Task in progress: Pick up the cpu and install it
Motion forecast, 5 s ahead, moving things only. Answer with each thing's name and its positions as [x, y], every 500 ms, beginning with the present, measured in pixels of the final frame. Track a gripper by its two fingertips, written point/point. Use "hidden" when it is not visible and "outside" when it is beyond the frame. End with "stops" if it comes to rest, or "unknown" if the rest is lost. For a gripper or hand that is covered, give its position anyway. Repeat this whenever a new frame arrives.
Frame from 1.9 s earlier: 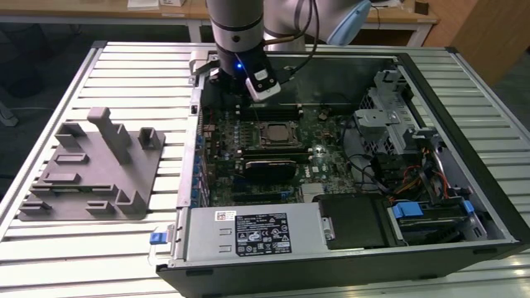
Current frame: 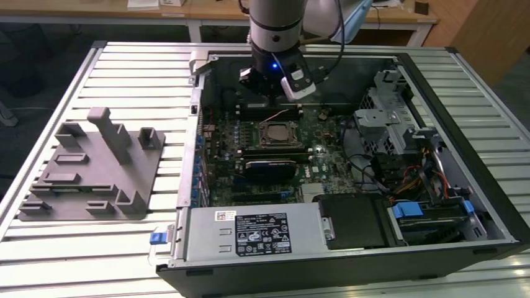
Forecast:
gripper: [271, 103]/[271, 103] [273, 103]/[273, 103] [273, 103]/[273, 103] [273, 104]/[273, 104] [276, 105]/[275, 105] [278, 107]/[278, 107] [279, 108]/[278, 108] [278, 111]/[278, 111] stops

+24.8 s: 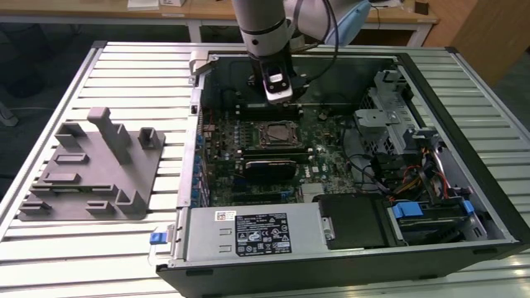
gripper: [283, 111]/[283, 111] [283, 109]/[283, 109] [283, 109]/[283, 109] [283, 112]/[282, 112] [279, 114]/[279, 114] [273, 115]/[273, 115] stops

